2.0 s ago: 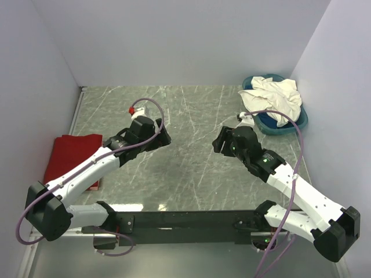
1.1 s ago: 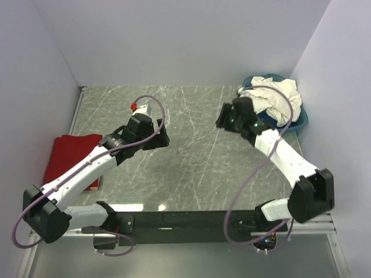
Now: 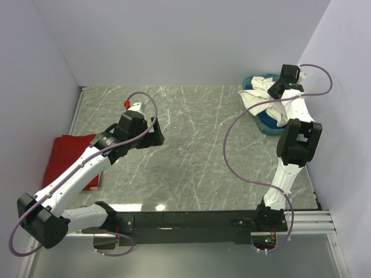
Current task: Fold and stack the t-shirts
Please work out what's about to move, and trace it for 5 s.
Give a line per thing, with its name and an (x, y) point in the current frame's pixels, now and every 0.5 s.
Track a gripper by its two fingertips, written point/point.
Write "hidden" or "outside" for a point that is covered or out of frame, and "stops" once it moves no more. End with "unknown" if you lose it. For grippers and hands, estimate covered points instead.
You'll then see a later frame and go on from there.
white t-shirt: (273, 99) (273, 99) (274, 93) (263, 96) (252, 112) (252, 112) (252, 112) (252, 112) (248, 110) (222, 98) (182, 97)
robot's left gripper: (143, 141)/(163, 138) (143, 141)/(163, 138) (143, 140)/(162, 136) (143, 140)/(162, 136) (146, 143)/(165, 139) (168, 152)/(184, 149) (168, 150)/(184, 147) (168, 150)/(184, 147) (156, 144)/(171, 138) (137, 137)/(150, 128) (133, 140)/(145, 130)
robot's right gripper: (271, 94)/(272, 95) (273, 92)/(273, 92) (270, 82)/(270, 82) (274, 38)/(274, 38) (284, 29)/(284, 29) (245, 124)/(251, 128) (244, 131)/(251, 135) (244, 136)/(250, 139) (232, 117)/(232, 117) (203, 49)/(203, 49) (183, 30)/(183, 30)

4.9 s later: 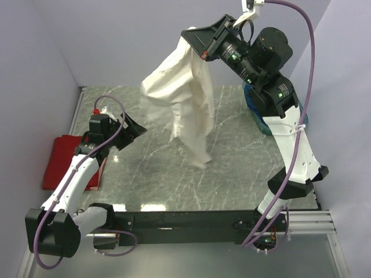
white t-shirt: (183, 93) (177, 123) (184, 142) (184, 142) (185, 142) (184, 140) (184, 137) stops
robot's left gripper: (133, 140)/(145, 130) (135, 146)/(146, 136) (138, 171)/(148, 163) (143, 172)/(153, 165) (146, 177)/(152, 174) (146, 162)/(147, 161) (135, 148)/(136, 147) (136, 146)/(143, 141) (127, 147)/(139, 138) (130, 168)/(138, 163) (134, 172)/(142, 166)
robot's right gripper: (183, 31)/(183, 31) (214, 64)/(214, 64) (220, 127)/(226, 130) (199, 154)/(206, 154) (188, 154)/(196, 153) (195, 155)/(195, 155) (218, 138)/(218, 138) (247, 134)/(247, 134) (249, 136)/(249, 136) (246, 136)/(246, 136) (244, 136)/(244, 136)

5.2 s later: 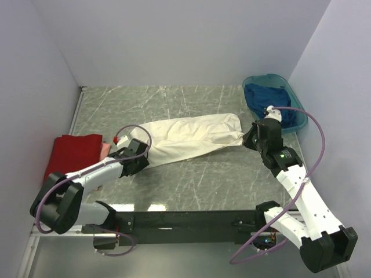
white t-shirt: (185, 137) (186, 137) (187, 135) (190, 131) (196, 126) (190, 116) (177, 83) (176, 82) (170, 120) (170, 123) (170, 123)
robot's left gripper: (136, 169)/(145, 163) (141, 164)/(141, 164) (134, 142)/(134, 142) (113, 108)/(113, 108) (85, 75)/(85, 75) (115, 51)/(115, 51) (74, 13)/(74, 13) (98, 89)/(98, 89) (112, 143)/(112, 143) (109, 149)/(109, 149) (111, 149)/(111, 149)
robot's right gripper: (244, 136)/(244, 136) (244, 136)/(244, 136) (242, 135)/(242, 135) (257, 109)/(257, 109) (307, 77)/(307, 77) (249, 36)/(249, 36) outside (236, 92)/(236, 92) (222, 155)/(222, 155) (211, 162)/(215, 165) (230, 138)/(235, 142)

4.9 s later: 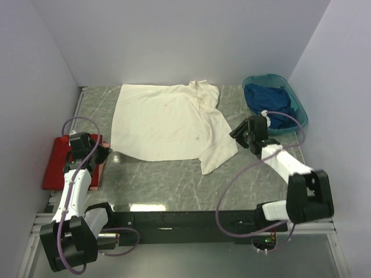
white t-shirt: (170, 123) (170, 123) (170, 123) (170, 123) (172, 125) (177, 131) (177, 134) stops
robot's right gripper: (230, 134)/(236, 138) (231, 148)/(236, 152) (236, 150)/(240, 153) (235, 153)/(238, 155) (240, 152)/(240, 152) (244, 169)/(244, 169) (236, 142)/(241, 145) (220, 115)/(225, 116) (227, 128)/(233, 129) (229, 131)/(231, 131) (237, 136)/(237, 136)

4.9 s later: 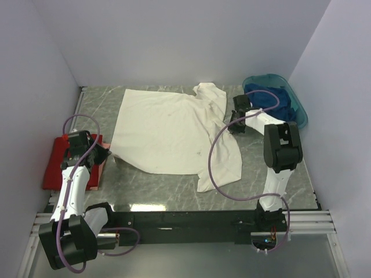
white t-shirt: (177, 134) (181, 135) (184, 135) stops
robot's left gripper: (110, 152)/(110, 152) (109, 152)/(109, 152) (108, 153)/(108, 153) (106, 155)/(106, 155) (104, 155)/(104, 155) (103, 155)/(103, 155) (103, 155)/(103, 155) (103, 155)/(103, 155) (100, 156)/(100, 156) (105, 151)/(105, 151) (113, 140)/(113, 140)
robot's right gripper: (232, 133)/(232, 133) (246, 146)/(246, 146) (254, 154)/(254, 154) (246, 148)/(252, 153) (216, 183)/(223, 185) (227, 189)/(233, 194) (230, 188)/(237, 192) (230, 186)/(230, 186) (231, 193)/(231, 193) (228, 180)/(228, 180) (229, 160)/(229, 160)

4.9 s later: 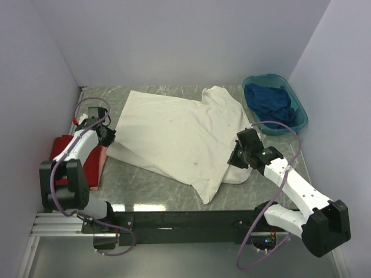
white t-shirt: (185, 137) (185, 134) (185, 131) (185, 130) stops
robot's left gripper: (113, 140)/(113, 140) (114, 136)/(114, 136) (114, 129)/(114, 129) (114, 129)/(114, 129) (115, 129)/(115, 129) (114, 129)/(114, 129) (113, 128)/(113, 128) (114, 127)/(114, 127) (115, 128)/(115, 128) (116, 127)/(122, 118) (136, 145)/(143, 139)
robot's right gripper: (229, 162)/(229, 162) (234, 153)/(234, 153) (238, 152)/(238, 152) (238, 149)/(238, 149) (238, 140)/(238, 140) (239, 140)/(239, 140) (240, 139)/(240, 139) (241, 140)/(241, 140) (240, 137)/(240, 137) (224, 135)/(230, 138) (214, 150)/(220, 151)

